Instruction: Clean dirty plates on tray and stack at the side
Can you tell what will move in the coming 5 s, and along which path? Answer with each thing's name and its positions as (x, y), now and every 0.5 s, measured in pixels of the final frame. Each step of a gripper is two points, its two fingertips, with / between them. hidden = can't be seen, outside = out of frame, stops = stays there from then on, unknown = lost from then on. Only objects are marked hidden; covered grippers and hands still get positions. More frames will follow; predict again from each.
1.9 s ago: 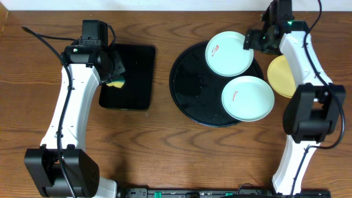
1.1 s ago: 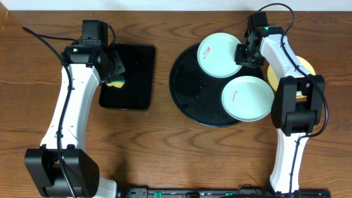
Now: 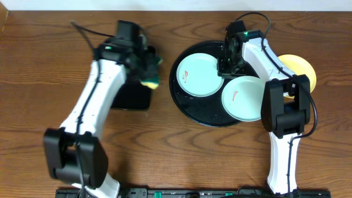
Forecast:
mint green plate: (200, 75) (200, 78) (200, 78) (200, 79) (200, 79) (200, 79) (200, 79) (200, 79) (200, 78) (195, 77) (194, 82)
mint green plate: (247, 98) (247, 98) (247, 98) (247, 98) (247, 98) (247, 98) (247, 98) (247, 98) (245, 100) (238, 103) (238, 104)
round black tray: (217, 84) (217, 84) (217, 84) (217, 84) (217, 84) (217, 84) (217, 84) (217, 84) (216, 84) (212, 83) (209, 83)
green and yellow sponge: (151, 74) (187, 75) (194, 79) (197, 82) (196, 83) (196, 83) (196, 83) (196, 83) (195, 79) (189, 65) (165, 47)
robot's left gripper: (152, 71)/(154, 71) (186, 73)/(189, 73) (192, 79)/(198, 78) (190, 78)/(201, 78) (186, 77)/(197, 79) (187, 81)/(198, 83) (192, 82)/(200, 83) (194, 82)/(197, 83) (193, 83)/(194, 83) (174, 73)/(175, 73) (157, 47)/(158, 47)
robot's right gripper: (224, 77)/(224, 77) (223, 79)/(223, 79) (223, 79)/(223, 79) (223, 79)/(223, 79) (222, 79)/(222, 79) (222, 79)/(222, 79) (222, 79)/(222, 79) (222, 79)/(222, 79) (222, 79)/(222, 79) (216, 80)/(216, 80) (218, 80)/(218, 80)

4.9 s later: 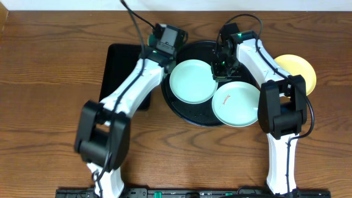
mint green plate: (238, 104) (238, 104) (234, 106) (230, 109) (233, 109) (234, 110) stops
green and yellow sponge: (162, 42) (179, 67) (184, 73) (180, 70) (177, 70) (181, 72) (184, 71) (185, 71) (183, 69) (184, 74) (189, 84)
robot's left gripper: (156, 50)/(157, 50) (181, 64)/(182, 64) (179, 82)/(180, 82) (156, 63)/(157, 63) (132, 47)/(138, 46) (162, 67)/(183, 66) (167, 70)/(187, 71) (172, 70)/(191, 71) (171, 72)/(187, 71) (173, 67)/(180, 67) (183, 80)/(192, 80)

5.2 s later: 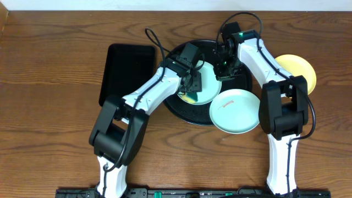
green and yellow sponge: (190, 88) (186, 87) (188, 88) (190, 87) (192, 86) (192, 87) (192, 87) (192, 87) (193, 87) (195, 86) (200, 83)
robot's left gripper: (182, 86)/(198, 85) (169, 78)/(187, 82) (176, 84)/(195, 88) (177, 83)/(195, 86) (185, 74)/(203, 78) (175, 62)/(193, 70) (179, 74)/(198, 84) (179, 76)/(198, 84) (183, 80)/(193, 83) (188, 81)/(190, 82) (200, 78)/(202, 79)

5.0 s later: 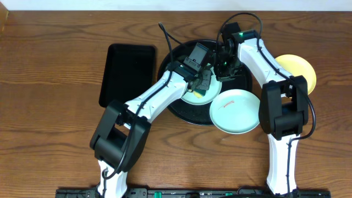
mint green plate: (198, 83) (197, 81) (182, 73) (182, 73) (181, 73) (181, 73) (181, 73) (203, 61) (248, 54) (282, 80) (295, 83)
mint green plate: (235, 111) (234, 113) (232, 135) stops
round black tray: (205, 82) (205, 82) (190, 76) stops
rectangular black tray: (128, 77) (128, 77) (118, 76) stops
green and yellow sponge: (200, 83) (195, 81) (175, 65) (149, 64) (122, 64) (116, 68) stops
robot's left gripper: (200, 78)/(202, 79) (189, 79)/(191, 79) (162, 67)/(164, 67) (145, 39)/(147, 39) (115, 56)/(117, 56) (108, 61)/(111, 60) (109, 62)/(111, 61) (109, 62)/(111, 62) (112, 62)/(114, 62) stops
robot's right gripper: (222, 80)/(222, 80) (221, 81)/(221, 81) (224, 80)/(224, 80) (215, 74)/(215, 74) (195, 71)/(204, 70) (201, 69)/(212, 69) (204, 73)/(204, 73) (219, 68)/(219, 68) (279, 59)/(279, 59) (308, 89)/(308, 89) (316, 94)/(318, 96)

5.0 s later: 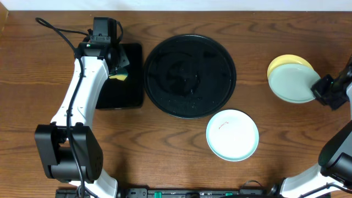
mint green plate: (295, 83) (292, 75) stops
mint green plate: (232, 135) (232, 135) (232, 135) (232, 135) (233, 137) (235, 139) (237, 142) (237, 142) (237, 142) (239, 145) (241, 148)
round black tray: (190, 76) (190, 76) (190, 76) (190, 76) (193, 77) (197, 78) (202, 79) stops
robot's right gripper: (316, 94)/(318, 96) (270, 77)/(287, 88) (232, 68)/(244, 71) (230, 82)/(239, 85) (234, 94)/(244, 97) (242, 99)/(254, 102) (245, 107)/(259, 108) (250, 122)/(267, 127) (245, 147)/(257, 155) (245, 156)/(254, 164) (247, 143)/(268, 160)

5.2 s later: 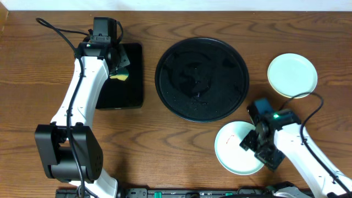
mint green plate: (241, 148) (241, 148) (230, 146) (218, 139) (218, 150) (223, 159) (224, 159) (224, 160) (223, 160) (220, 160) (218, 161)
robot's right gripper: (248, 151)/(267, 166) (241, 162)/(258, 177) (244, 161)/(246, 163) (244, 158)/(244, 158) (235, 96)/(235, 96) (231, 111)/(239, 112) (232, 133)/(246, 134) (232, 141)/(246, 141) (237, 159)/(252, 161) (238, 161)/(249, 164) (233, 168)/(233, 168)

